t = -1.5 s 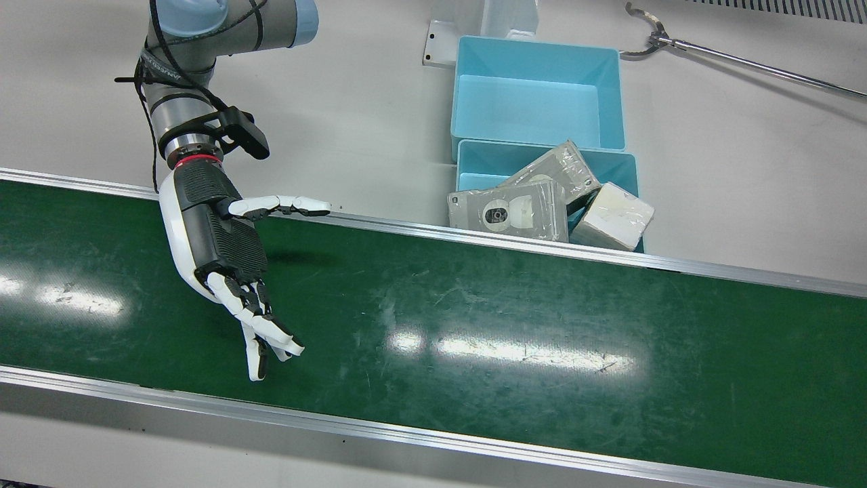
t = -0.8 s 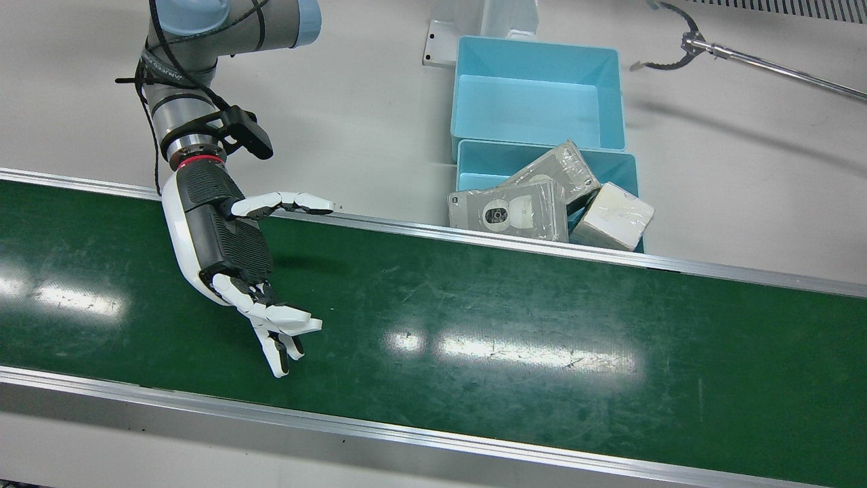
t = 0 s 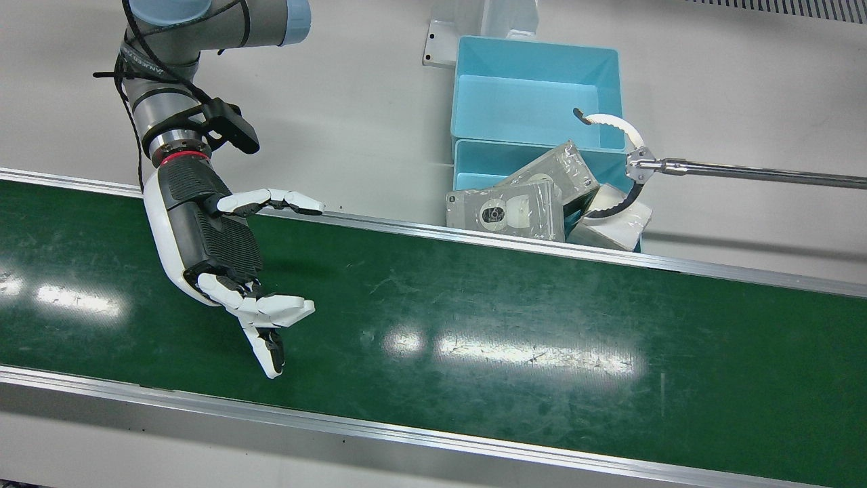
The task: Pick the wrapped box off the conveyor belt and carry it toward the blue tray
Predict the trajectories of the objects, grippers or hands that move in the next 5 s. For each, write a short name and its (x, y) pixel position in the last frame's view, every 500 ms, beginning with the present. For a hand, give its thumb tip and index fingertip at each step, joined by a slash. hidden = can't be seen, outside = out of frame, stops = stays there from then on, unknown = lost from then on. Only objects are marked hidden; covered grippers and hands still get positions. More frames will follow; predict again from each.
large plastic-wrapped white box: hidden hidden hidden hidden hidden hidden hidden (865, 383) (862, 378) (850, 373) (839, 368)
wrapped grey box with printed picture: (550, 182) (555, 153) (561, 124) (566, 95) stops
wrapped grey box with printed picture: (505, 213) (521, 209) (537, 205) (552, 201) (551, 201) (548, 187) (545, 99) (542, 26) stops
small wrapped white box: (610, 220) (606, 222) (603, 224) (600, 226) (599, 227) (597, 228) (597, 228) (598, 228) (601, 226) (559, 216) (515, 204)
long metal grabber tool: (718, 169) (719, 145) (721, 121) (722, 97) (715, 141) (713, 180) (730, 183) (745, 193) (742, 242) (737, 200) (731, 153)
white and black five-fingered robot hand: (322, 209)/(313, 306) (319, 198)/(310, 316) (316, 188)/(307, 325) (313, 178)/(304, 335) (310, 183)/(301, 332) (309, 187)/(301, 329) (315, 181)/(313, 326) (322, 177)/(323, 323) (329, 191)/(326, 317) (334, 188)/(332, 320) (339, 185)/(337, 324)

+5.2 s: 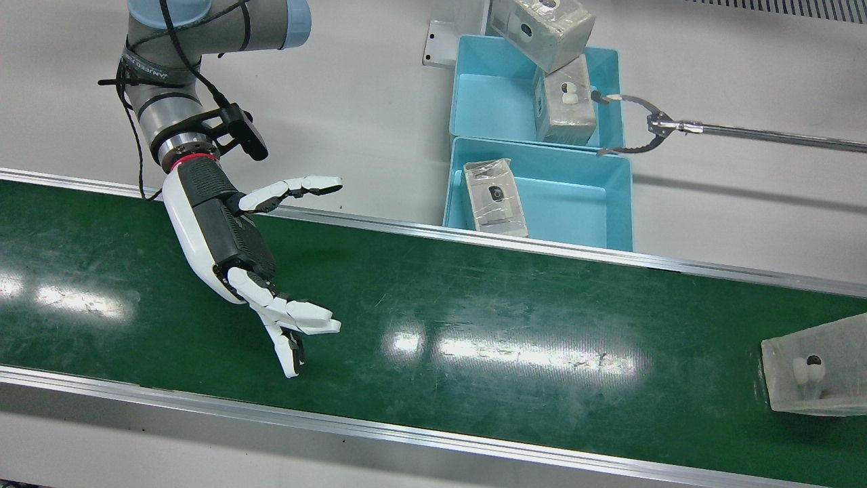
large plastic-wrapped white box: (833, 366) (817, 362) (802, 357) (786, 353) (762, 348) (735, 344) (707, 340) (678, 337) (652, 333) (625, 329) (597, 325)
wrapped grey box with printed picture: (542, 26) (529, 42) (516, 58) (503, 74) (501, 90) stops
long metal grabber tool: (729, 131) (727, 100) (726, 70) (725, 39) (749, 87) stops
white and black five-fingered robot hand: (341, 183)/(340, 325) (332, 194)/(328, 335) (322, 205)/(316, 345) (313, 217)/(304, 355) (309, 228)/(293, 333) (265, 276)/(263, 319) (275, 244)/(270, 307) (297, 203)/(281, 293) (299, 240)/(250, 266) (302, 221)/(274, 325) (306, 204)/(295, 363)

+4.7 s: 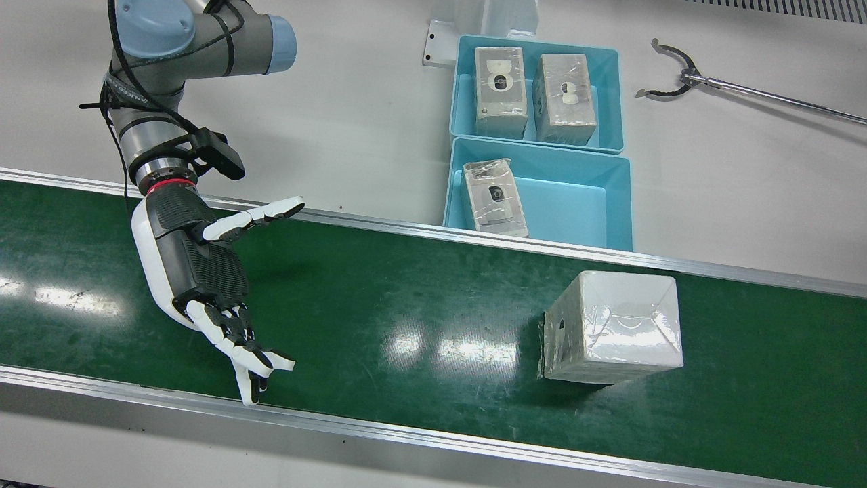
large plastic-wrapped white box: (612, 327) (584, 323) (556, 319) (529, 316) (501, 311) (473, 307) (443, 304) (416, 301) (397, 293) (414, 248) (430, 204)
white and black five-fingered robot hand: (303, 203)/(293, 365) (308, 205)/(298, 362) (313, 207)/(303, 359) (318, 209)/(310, 356) (322, 209)/(318, 352) (330, 214)/(327, 353) (358, 236)/(355, 356) (380, 241)/(380, 367) (399, 237)/(401, 366) (400, 192)/(402, 302) (402, 146)/(403, 238)

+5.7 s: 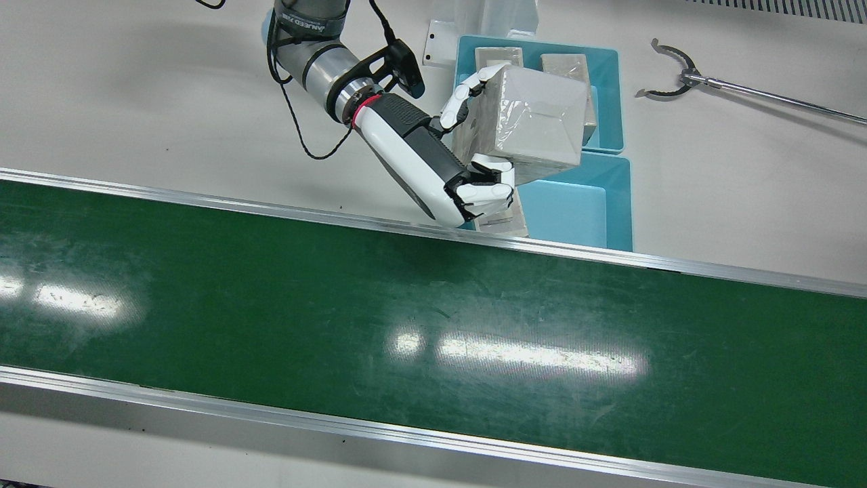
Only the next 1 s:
large plastic-wrapped white box: (520, 125) (561, 157) (587, 176)
white and black five-fingered robot hand: (508, 62)/(478, 159) (553, 70)/(572, 156) (580, 75)/(630, 155)

